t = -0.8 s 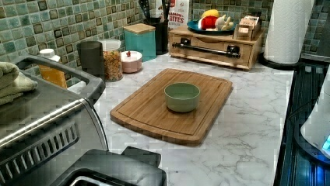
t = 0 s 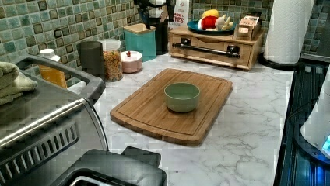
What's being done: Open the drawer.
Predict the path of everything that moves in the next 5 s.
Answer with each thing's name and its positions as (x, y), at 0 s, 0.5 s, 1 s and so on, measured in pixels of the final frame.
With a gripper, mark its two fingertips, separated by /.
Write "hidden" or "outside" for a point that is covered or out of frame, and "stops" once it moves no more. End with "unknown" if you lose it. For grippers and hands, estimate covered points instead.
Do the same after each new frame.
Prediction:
black robot gripper: (147, 28)/(171, 22) (165, 29)/(184, 23) (183, 30)/(197, 24) (193, 36)/(203, 29) (196, 46)/(204, 36) (191, 54)/(199, 43) (190, 60)/(197, 49) (193, 62)/(199, 51) (192, 63)/(198, 51) (191, 63)/(198, 52) (190, 64)/(196, 53)

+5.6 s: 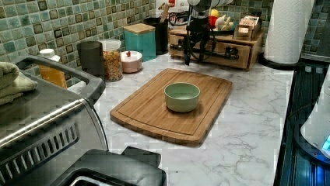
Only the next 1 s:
wooden drawer with black handle: (212, 48) (202, 57) (198, 61)
black robot gripper: (187, 65)/(194, 54) (169, 80)/(178, 66) (164, 85)/(174, 71)

